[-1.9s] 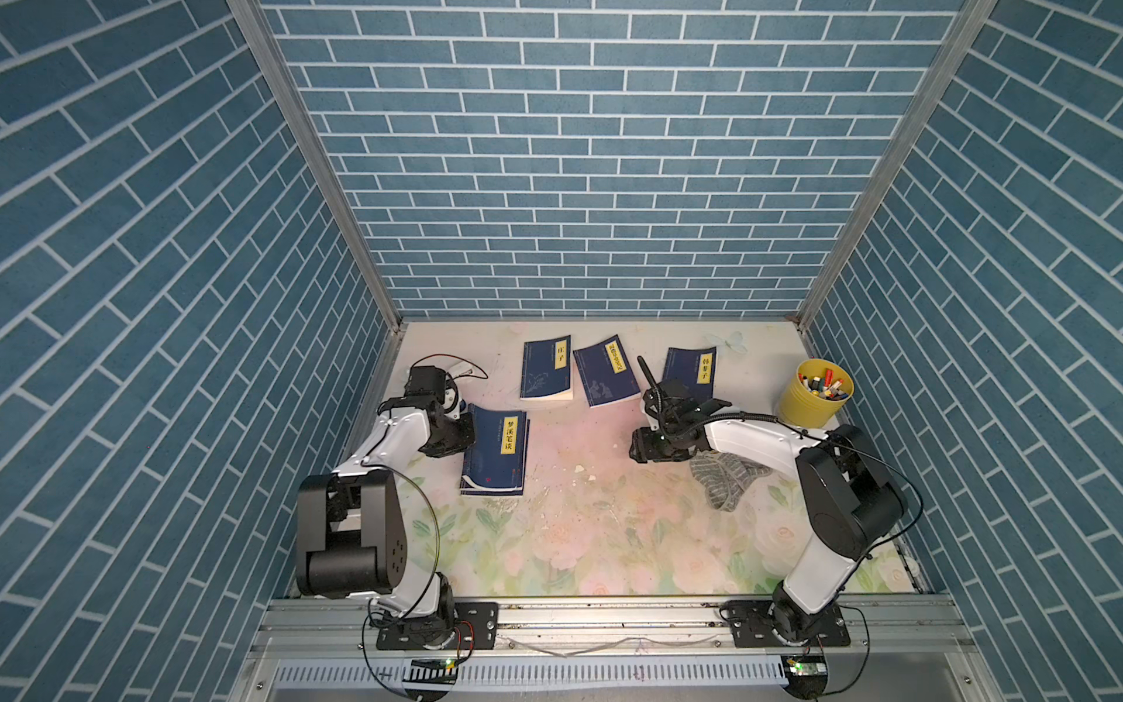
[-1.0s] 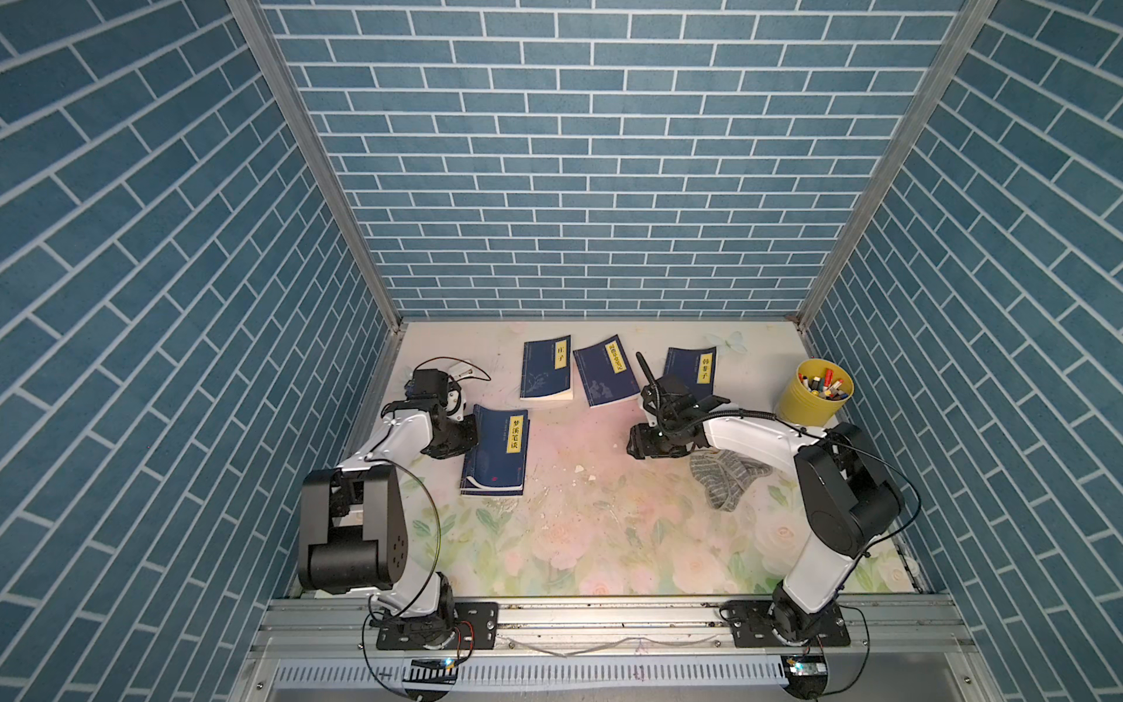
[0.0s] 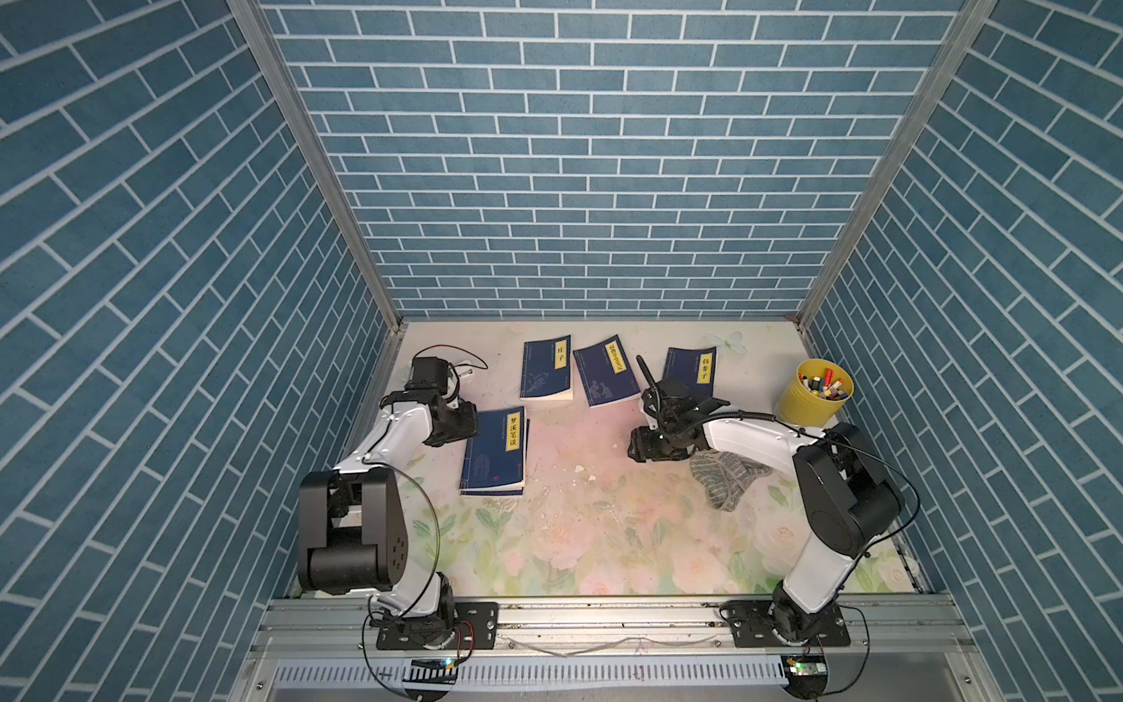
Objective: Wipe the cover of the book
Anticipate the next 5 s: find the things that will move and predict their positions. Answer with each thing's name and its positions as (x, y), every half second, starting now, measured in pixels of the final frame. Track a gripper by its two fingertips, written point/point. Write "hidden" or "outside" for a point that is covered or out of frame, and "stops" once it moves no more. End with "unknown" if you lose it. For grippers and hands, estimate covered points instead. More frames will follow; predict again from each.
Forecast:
navy book with yellow label: (688, 377) (688, 377) (688, 377) (688, 377) (684, 381) (674, 398) (657, 415) (644, 426) (651, 426) (653, 426) (647, 442)
robot's left gripper: (455, 433)/(479, 426) (492, 399)/(515, 393) (563, 391)/(585, 389) (561, 415)/(583, 413) (565, 403)/(587, 401) (565, 405)/(587, 403) (566, 412)/(587, 410) (588, 423)/(608, 425) (618, 429)/(634, 432) stops
robot's right gripper: (629, 453)/(651, 453) (657, 429)/(679, 431) (693, 363)/(714, 367) (697, 350)/(716, 356) (700, 363)/(708, 366) (691, 382)/(696, 382) (685, 419)/(691, 418) (678, 441)/(685, 439) (677, 444)/(688, 443) (671, 427)/(692, 429) (671, 431)/(681, 434)

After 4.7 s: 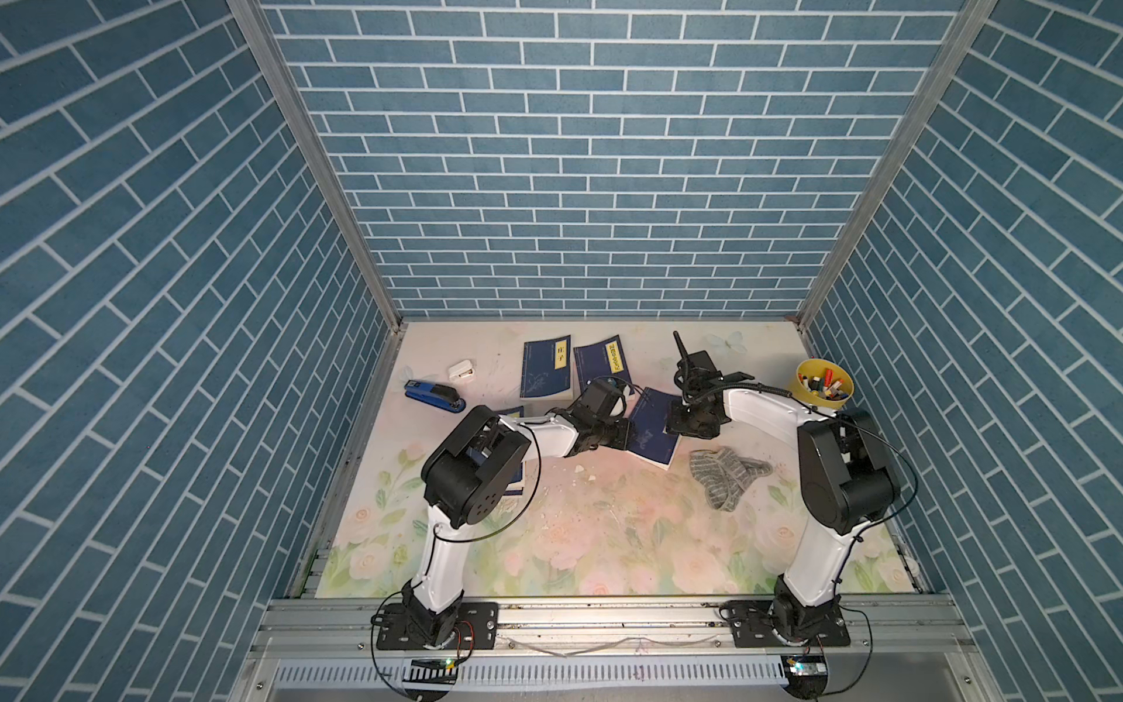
navy book with yellow label: (653, 426) (644, 450) (636, 473) (632, 480) (614, 474) (605, 472) (604, 472) (604, 472) (604, 472) (616, 471) (626, 470)
grey striped cloth: (726, 476) (726, 476) (726, 476) (726, 476) (726, 476) (726, 476) (724, 472) (719, 465) (693, 438) (671, 425) (655, 438)
robot's left gripper: (621, 431)/(637, 434) (626, 437)/(630, 438) (608, 480)/(611, 481) (597, 489)/(599, 490) (577, 489)/(580, 489) (576, 481)/(594, 479) (573, 468)/(600, 467) (569, 470)/(597, 470) (570, 479)/(597, 480) (588, 478)/(610, 479) (587, 459)/(619, 460)
robot's right gripper: (667, 429)/(688, 432) (674, 433)/(680, 435) (659, 477)/(665, 477) (664, 480)/(686, 479) (715, 487)/(754, 494) (708, 484)/(747, 489) (703, 475)/(741, 478) (716, 472)/(719, 472) (684, 427)/(686, 427) (663, 429)/(665, 429) (641, 439)/(644, 439)

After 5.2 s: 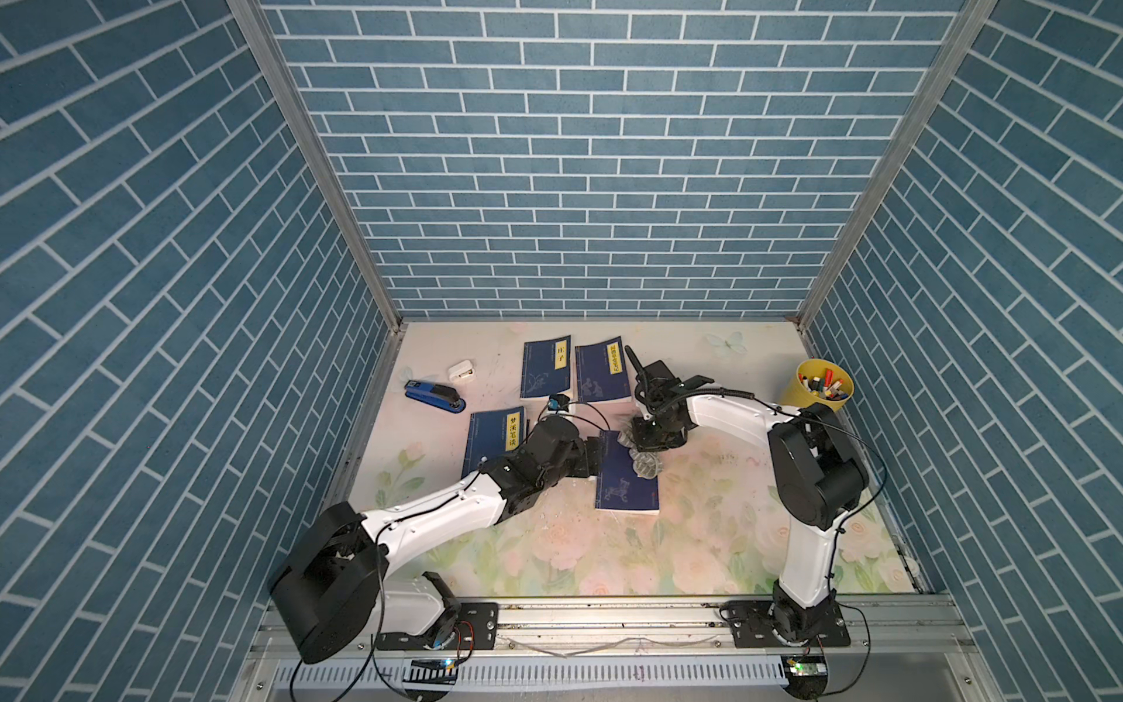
grey striped cloth: (644, 448) (643, 450) (643, 453) (638, 456) (631, 476) (619, 452) (610, 475) (614, 453) (607, 484) (605, 453) (604, 486)
robot's left gripper: (570, 444)/(604, 444) (532, 430)/(567, 427) (528, 432)/(563, 429) (526, 434)/(561, 431) (528, 434)/(562, 432) (529, 428)/(563, 426) (522, 423)/(557, 419) (518, 426)/(553, 421) (517, 426)/(553, 421) (512, 422)/(548, 417) (507, 421)/(542, 416)
robot's right gripper: (639, 448)/(641, 448) (636, 476)/(638, 476) (643, 484)/(645, 484) (634, 454)/(637, 454) (629, 485)/(632, 484) (617, 448)/(619, 448) (611, 485)/(614, 484) (608, 450)/(611, 450) (608, 486)/(610, 485) (602, 456)/(604, 456) (602, 490)/(605, 490)

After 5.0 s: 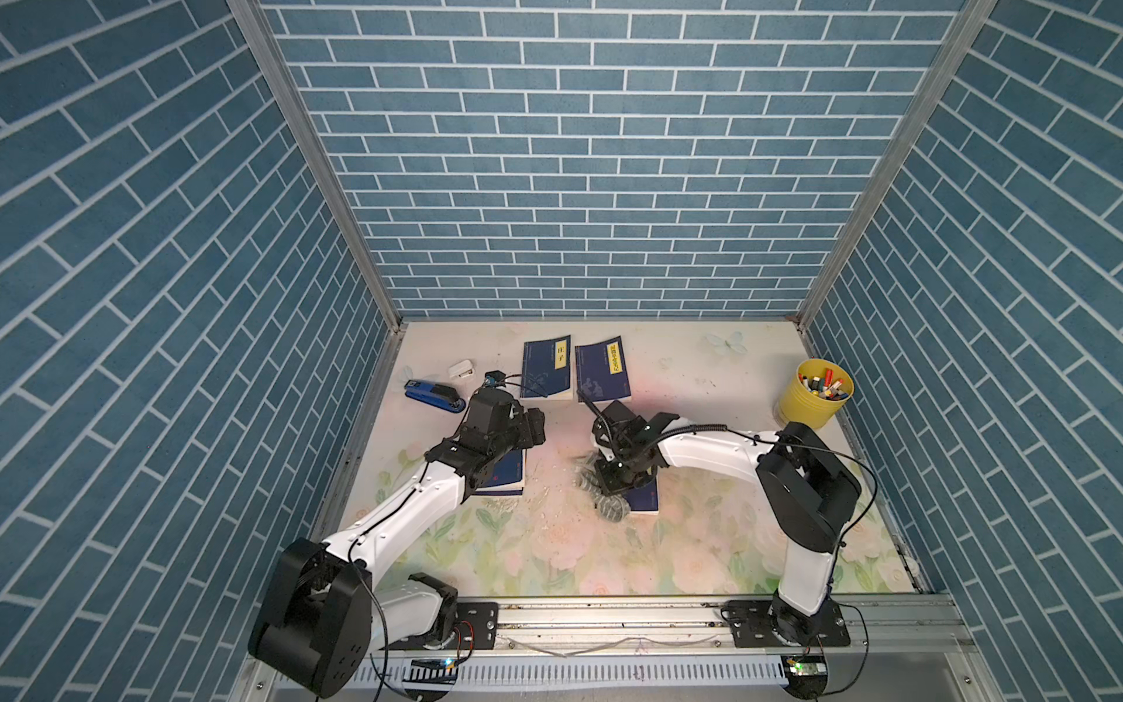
grey striped cloth: (604, 486) (614, 451) (628, 474) (630, 469) (637, 462) (640, 461) (652, 471) (694, 441) (703, 443) (699, 460) (698, 463)
robot's left gripper: (507, 421)/(542, 416) (506, 420)/(541, 415) (509, 422)/(544, 417) (513, 425)/(547, 420) (516, 429)/(549, 423) (517, 428)/(550, 423) (514, 430)/(548, 426) (518, 431)/(551, 427) (539, 441)/(571, 439) (551, 445)/(581, 444) (568, 462)/(595, 462)
robot's right gripper: (602, 490)/(605, 490) (611, 457)/(613, 456) (626, 474)/(628, 474) (629, 473)/(631, 472) (636, 464)/(639, 464) (640, 483)/(643, 483) (649, 465)/(651, 465) (686, 436)/(688, 437) (692, 435)/(712, 435) (673, 447)/(692, 446) (649, 477)/(659, 476)

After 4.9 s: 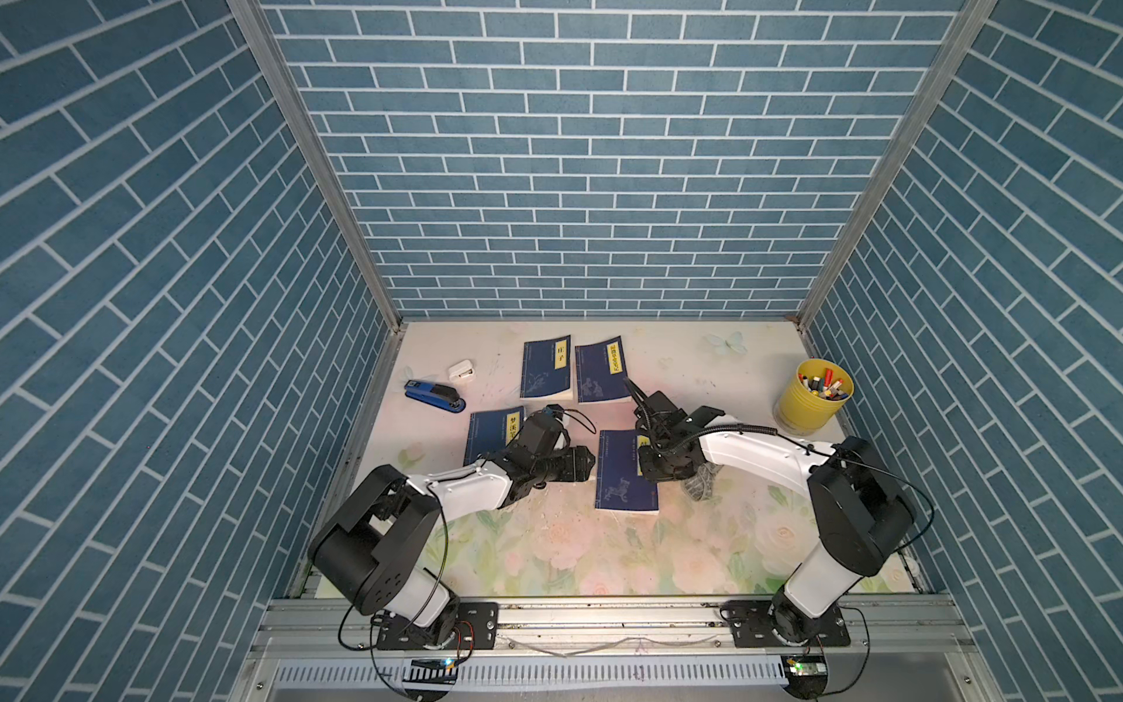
navy book with yellow label: (626, 470) (626, 472) (626, 471) (621, 465) (599, 452) (539, 439) (502, 434) (499, 440) (497, 446) stops
robot's left gripper: (565, 460)/(593, 460) (584, 470)/(608, 469) (598, 470)/(615, 468) (609, 469)/(614, 468) (577, 438)/(580, 438) (497, 414)/(501, 413) (486, 434)/(490, 433) (478, 445)/(481, 444) (472, 447)/(480, 444) (458, 444)/(479, 440) (492, 404)/(518, 399)
robot's right gripper: (646, 474)/(659, 473) (651, 482)/(656, 482) (649, 481)/(653, 481) (649, 480)/(653, 480) (645, 469)/(660, 468) (644, 454)/(658, 454) (637, 454)/(652, 454) (636, 457)/(650, 457) (635, 455)/(649, 454) (632, 448)/(647, 448) (629, 400)/(644, 401)

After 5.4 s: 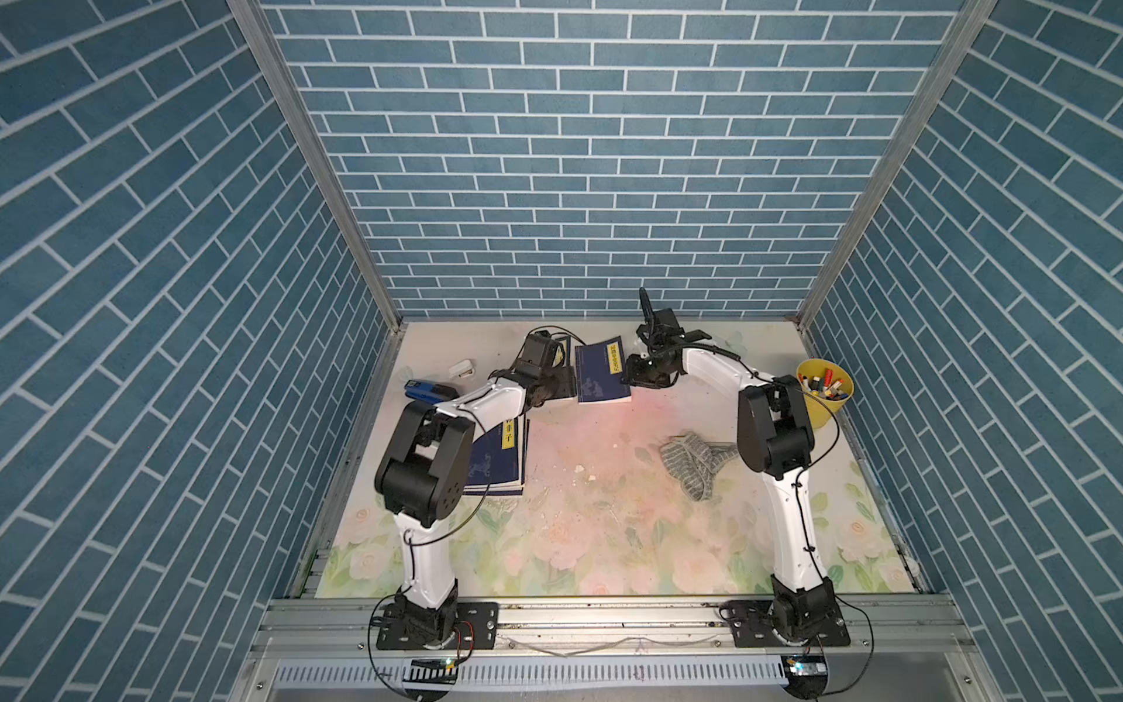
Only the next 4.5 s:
navy book with yellow label: (602, 370) (603, 370) (604, 372) (610, 408) (615, 439) (611, 447) (607, 456) stops
robot's left gripper: (549, 384)/(575, 381) (571, 383)/(594, 380) (578, 382)/(598, 379) (584, 398)/(587, 397) (595, 450)/(596, 450) (581, 472)/(592, 472) (577, 460)/(604, 463) (571, 455)/(601, 458) stops
robot's right gripper: (619, 381)/(633, 383) (618, 389)/(629, 390) (621, 390)/(628, 391) (630, 412)/(632, 412) (639, 474)/(642, 474) (646, 474)/(666, 470) (687, 464)/(729, 462) (679, 466)/(719, 465) (687, 464)/(721, 463) (688, 463)/(702, 464)

